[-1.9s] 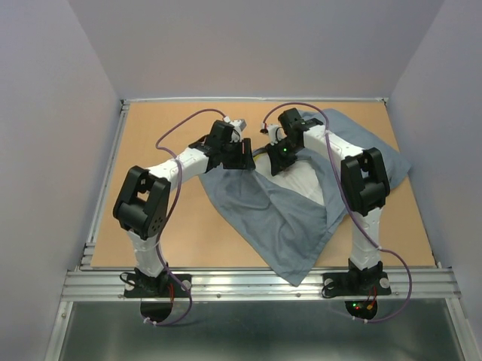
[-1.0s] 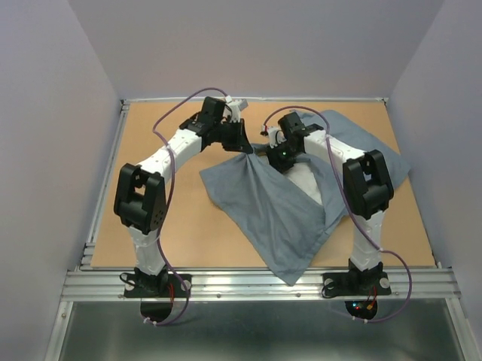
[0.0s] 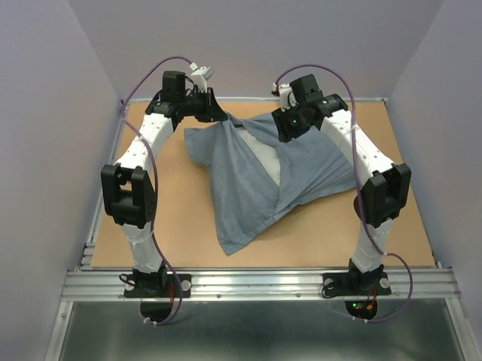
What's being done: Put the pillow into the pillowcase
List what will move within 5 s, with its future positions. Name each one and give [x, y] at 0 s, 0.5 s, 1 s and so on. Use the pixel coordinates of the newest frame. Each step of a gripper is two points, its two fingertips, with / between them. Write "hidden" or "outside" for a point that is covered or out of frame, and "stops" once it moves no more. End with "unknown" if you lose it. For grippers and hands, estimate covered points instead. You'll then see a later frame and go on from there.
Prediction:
blue-grey and checked pillowcase: [273, 170] [272, 170] [271, 170] [271, 170] [269, 164] [278, 144] [290, 135] [289, 137] [265, 146] [265, 144] [268, 138]
white pillow: [290, 159] [290, 159] [288, 159] [285, 159] [278, 157] [284, 141] [294, 134] [291, 135] [267, 143] [268, 142] [271, 137]
robot's left gripper: [228, 117]/[228, 117] [225, 120]/[239, 122] [218, 164]/[226, 165] [238, 149]/[239, 149] [185, 143]/[202, 158] [192, 173]/[205, 191] [216, 179]/[226, 200] [202, 175]/[202, 175] [185, 182]/[185, 182] [189, 184]/[189, 184] [182, 148]/[182, 148]
robot's right gripper: [280, 139]/[289, 134] [280, 145]/[291, 140] [277, 156]/[277, 156] [264, 142]/[264, 142] [256, 152]/[257, 152] [289, 122]/[289, 122] [290, 133]/[310, 131] [370, 160]/[394, 161] [356, 189]/[373, 190] [338, 193]/[346, 199] [375, 145]/[375, 145]

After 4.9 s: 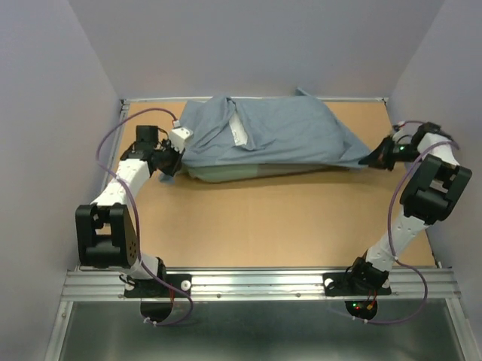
blue-grey and checked pillowcase: [267, 138] [275, 137] [275, 160] [274, 165] [274, 165] [264, 164] [262, 164] [262, 164] [262, 164] [262, 164] [268, 164]
white pillow: [270, 137] [275, 137] [277, 155] [277, 159] [277, 159] [264, 159] [261, 159] [261, 159] [261, 159] [261, 159] hidden
robot's left gripper: [179, 167]/[179, 167] [177, 108]/[177, 108] [154, 184]/[165, 206] [160, 119]/[179, 122] [190, 116]/[207, 119] [173, 125]/[173, 125] [163, 87]/[178, 92] [219, 153]/[226, 157] [206, 149]/[214, 151] [213, 152]/[213, 152] [245, 160]/[245, 160]
robot's right gripper: [361, 166]/[361, 166] [398, 104]/[398, 104] [387, 190]/[409, 192] [368, 141]/[384, 146] [354, 141]/[363, 144] [360, 144]/[360, 144] [355, 117]/[367, 117] [315, 136]/[329, 133] [301, 154]/[316, 150] stops

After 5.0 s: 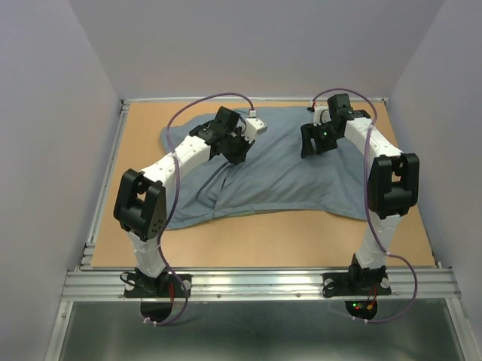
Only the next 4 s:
blue-grey and checked pillowcase: [268, 164] [268, 165] [268, 166] [268, 163] [268, 154] [271, 110] [279, 151] [272, 166] [265, 165]
robot's left gripper: [245, 161]/[245, 161] [205, 149]/[221, 162] [162, 180]/[176, 192] [155, 217]/[166, 237] [163, 196]/[163, 196] [141, 110]/[141, 110] [112, 81]/[112, 81] [130, 90]/[153, 93] [106, 86]/[132, 85]
robot's right gripper: [301, 156]/[316, 152] [304, 156]/[319, 151] [364, 183]/[384, 177] [368, 219]/[388, 210] [375, 194]/[375, 194] [422, 88]/[422, 88] outside [368, 88]/[394, 88] [388, 78]/[418, 76]

